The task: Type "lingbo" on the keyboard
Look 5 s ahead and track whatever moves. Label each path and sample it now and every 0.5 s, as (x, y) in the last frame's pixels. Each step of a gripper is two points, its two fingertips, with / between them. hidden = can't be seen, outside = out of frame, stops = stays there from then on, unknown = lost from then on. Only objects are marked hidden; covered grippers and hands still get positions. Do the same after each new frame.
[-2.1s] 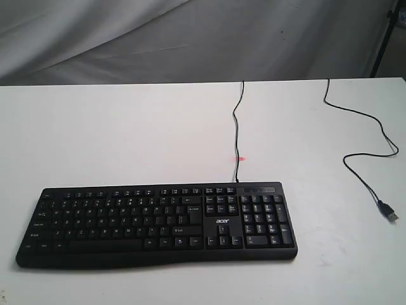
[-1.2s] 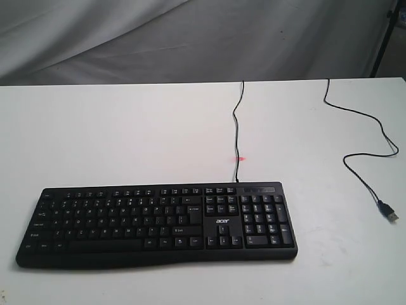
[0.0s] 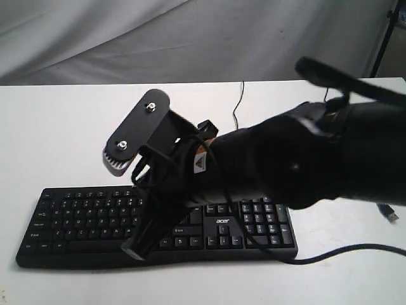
robot's right gripper: (136, 195)/(136, 195) (131, 217)/(131, 217) (133, 212)/(133, 212) (143, 219)/(143, 219) (143, 220)/(143, 220) (144, 221)/(144, 221) (141, 214)/(141, 214) (123, 202)/(123, 202) (127, 210)/(127, 210) (128, 213)/(128, 213) (121, 205)/(121, 205)

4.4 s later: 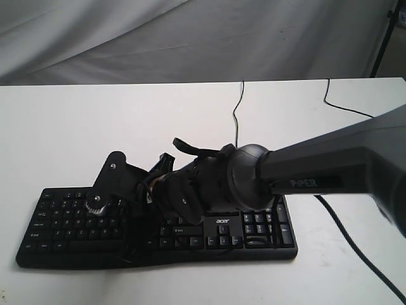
robot's right gripper: (128, 213)/(128, 213) (123, 203)/(123, 203) (107, 223)/(107, 223) (109, 227)/(109, 227) (109, 227)/(109, 227) (112, 233)/(112, 233) (106, 225)/(106, 225) (94, 216)/(94, 216) (93, 222)/(93, 222) (96, 227)/(96, 227) (91, 218)/(91, 218)

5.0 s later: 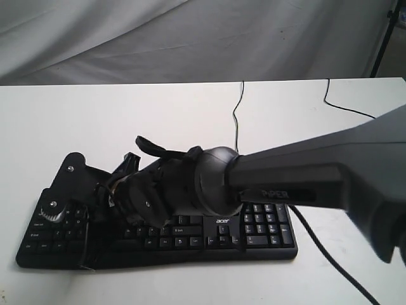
robot's right gripper: (91, 218)/(91, 218) (92, 228)/(92, 228) (93, 229)/(93, 229) (94, 231)/(94, 231) (99, 236)/(99, 236) (91, 215)/(91, 215) (133, 204)/(133, 204) (140, 201)/(140, 201) (142, 208)/(142, 208) (143, 211)/(143, 211) (143, 177)/(143, 177)

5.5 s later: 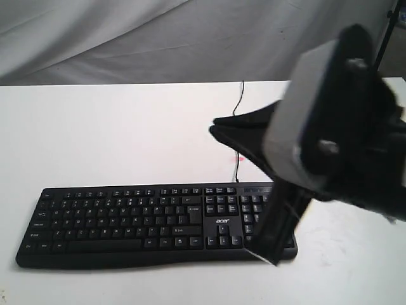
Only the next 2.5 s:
robot's right gripper: (216, 133)/(216, 133) (273, 152)/(273, 152) (323, 145)/(323, 145) outside outside outside

